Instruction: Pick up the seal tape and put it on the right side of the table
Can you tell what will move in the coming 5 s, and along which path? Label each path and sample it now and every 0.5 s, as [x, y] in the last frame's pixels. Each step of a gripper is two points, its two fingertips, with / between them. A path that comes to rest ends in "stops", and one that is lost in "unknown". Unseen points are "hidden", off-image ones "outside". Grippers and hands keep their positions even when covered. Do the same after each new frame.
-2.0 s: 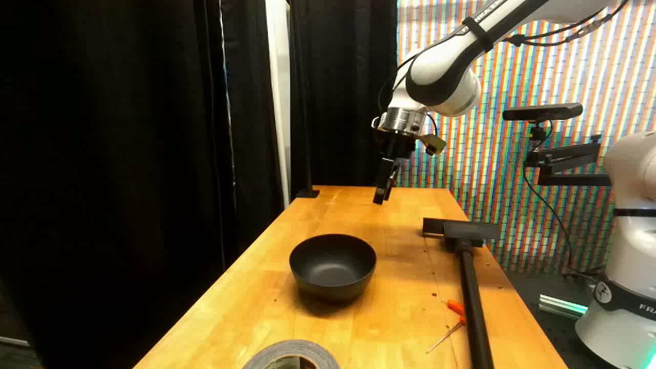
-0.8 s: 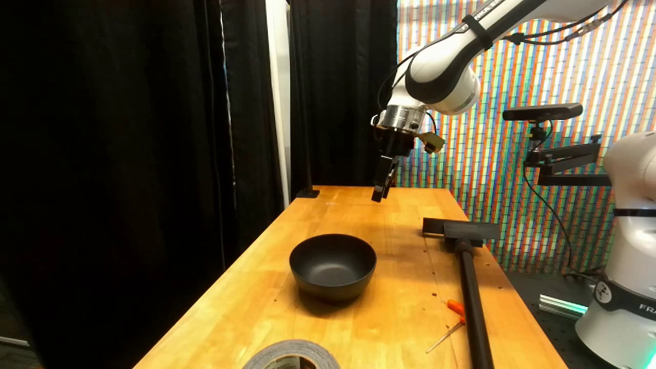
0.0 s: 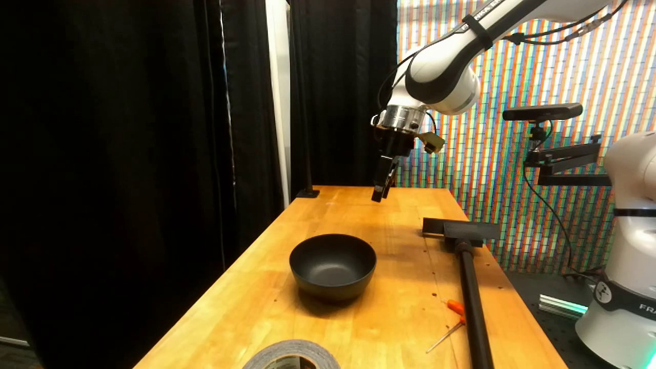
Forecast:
gripper: [382, 198]/[377, 202] [382, 199]/[376, 203] [353, 209]/[350, 220] [315, 224]/[317, 246] [294, 243]/[297, 277] [297, 254]/[303, 299] [321, 275]/[332, 326] [327, 296]/[345, 358] [311, 313]/outside [291, 300]/[309, 359] [292, 316]/outside

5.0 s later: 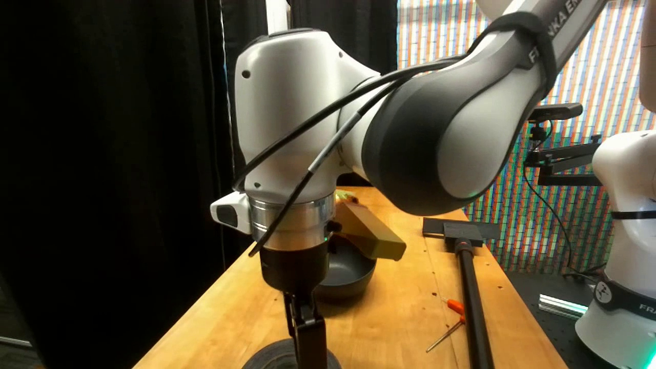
black tape roll: [292, 368] [292, 368] [299, 368] [308, 368] [305, 351] [303, 299] [322, 248] [341, 217] [363, 201] [381, 202] [389, 215]
gripper: [292, 316]/outside [297, 319]/outside [301, 332]/[308, 362] [301, 336]/[305, 354] [295, 317]/[298, 334] [299, 260]/[300, 272] [326, 213]/[325, 221] [346, 197]/[344, 203] [372, 186]/[369, 191] [392, 190]/[388, 194] [398, 204]/[395, 207]

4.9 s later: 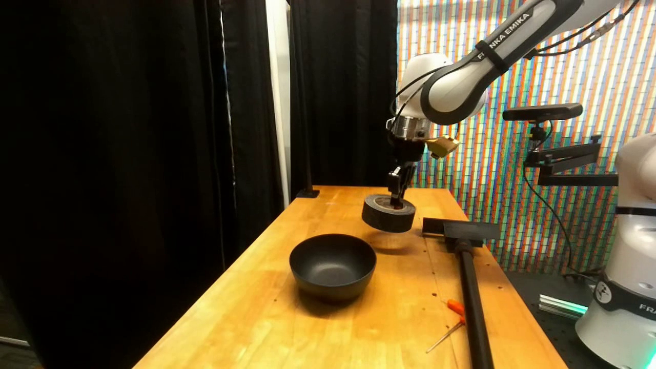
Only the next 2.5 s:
black tape roll: [388, 213] [389, 227] [391, 240] stops
gripper: [398, 202]/[394, 206] [400, 216]/[396, 220] [398, 225]/[394, 230] stops

